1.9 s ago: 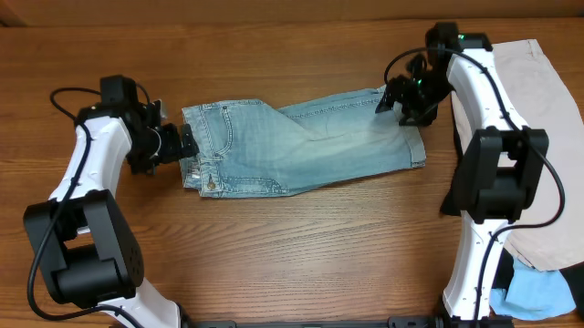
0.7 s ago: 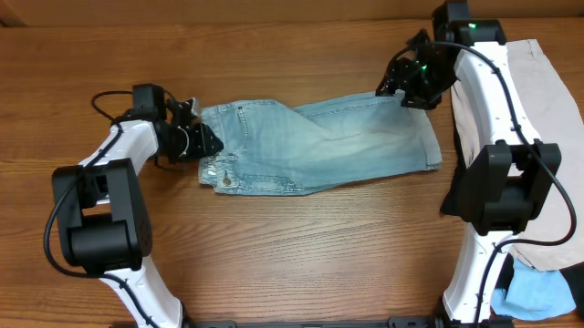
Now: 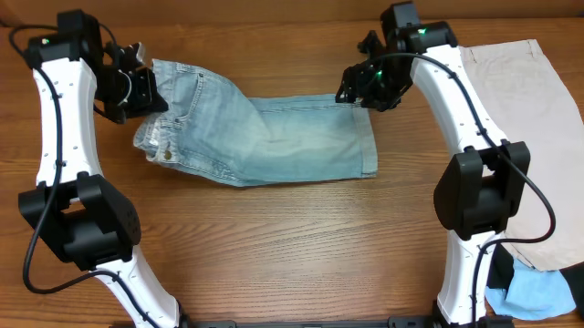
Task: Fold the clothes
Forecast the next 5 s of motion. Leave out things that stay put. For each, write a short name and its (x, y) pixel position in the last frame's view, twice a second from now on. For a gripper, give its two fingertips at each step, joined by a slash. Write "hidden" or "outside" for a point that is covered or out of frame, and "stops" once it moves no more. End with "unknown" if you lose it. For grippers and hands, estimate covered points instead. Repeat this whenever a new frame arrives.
light blue denim shorts: (249, 133) (234, 130) (219, 127) (242, 124) (275, 130) (285, 135) (287, 137) (287, 137) (299, 138) (318, 139) (324, 139)
robot's left gripper: (163, 107)/(164, 107) (132, 92)/(133, 91) (136, 91)/(137, 90) (200, 82)/(202, 82) (278, 104)/(279, 104) (298, 110)/(305, 110) (289, 97)/(320, 96) (203, 80)/(239, 74) (193, 81)/(232, 77) (185, 84)/(225, 83) (254, 111)/(266, 112)
robot's right gripper: (337, 101)/(361, 104) (323, 114)/(325, 115) (316, 123)/(316, 123) (316, 129)/(317, 129) (317, 129)/(317, 129) (369, 81)/(373, 84) (388, 72)/(401, 80) (315, 117)/(342, 123) (332, 145)/(333, 145) (352, 136)/(367, 138) (365, 103)/(393, 111)

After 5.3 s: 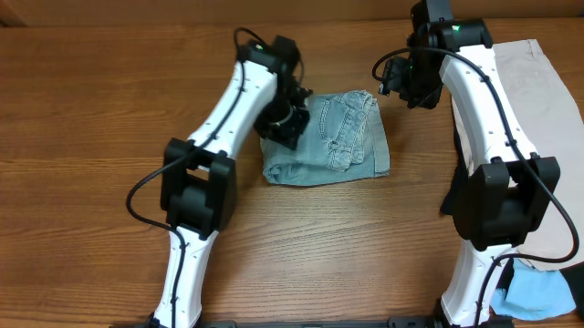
light blue denim shorts: (324, 139) (321, 140) (297, 138) (271, 136) (260, 131) (256, 126) (192, 100) (135, 82) (117, 84) (105, 91) (99, 112)
robot's left gripper: (295, 146)/(296, 146) (295, 157)/(295, 157) (227, 135)/(228, 136) (283, 121)/(304, 139) (288, 150)/(308, 168) (283, 136)/(306, 154) (223, 101)/(249, 109) (165, 72)/(189, 79) (148, 81)/(175, 88) (135, 98)/(168, 102) (115, 123)/(156, 117)

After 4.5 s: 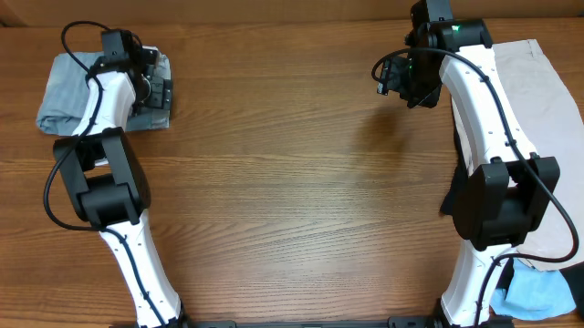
light blue denim shorts: (105, 92) (99, 113) (99, 113) (99, 113) (99, 112) (95, 92) (92, 74) stops
robot's left gripper: (133, 99)/(168, 103) (112, 121)/(153, 115) (107, 120)/(148, 112) (90, 124)/(132, 118) (89, 130)/(130, 128) (87, 100)/(127, 98) (85, 85)/(125, 83) (83, 84)/(123, 79) (66, 40)/(112, 32) (116, 16)/(163, 13) (118, 16)/(164, 13)
robot's right gripper: (379, 92)/(408, 100) (379, 92)/(408, 100) (379, 92)/(408, 100) (379, 93)/(409, 101) (379, 93)/(409, 102) (380, 95)/(409, 103) (379, 93)/(409, 101) (374, 70)/(416, 80) (404, 23)/(458, 30) (460, 89)/(530, 92) (461, 108)/(530, 111)

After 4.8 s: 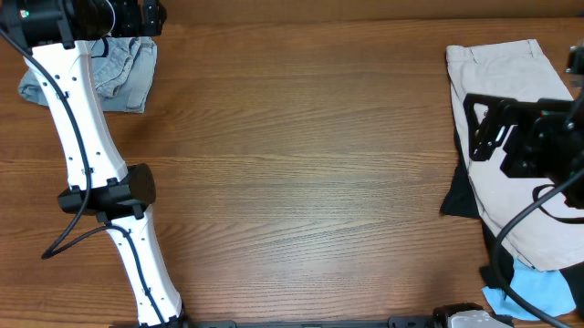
robot's left gripper: (118, 16)/(164, 13) (118, 16)/(164, 13) (118, 16)/(164, 13) (118, 16)/(164, 13) (118, 16)/(164, 13) (118, 16)/(164, 13) (118, 16)/(164, 13) (136, 37)/(180, 33) (153, 90)/(203, 91) (140, 134)/(190, 136) (150, 169)/(203, 178)
robot's right gripper: (464, 103)/(534, 105) (446, 78)/(511, 82) (430, 144)/(482, 145) (415, 178)/(460, 177) (415, 185)/(460, 184) stops

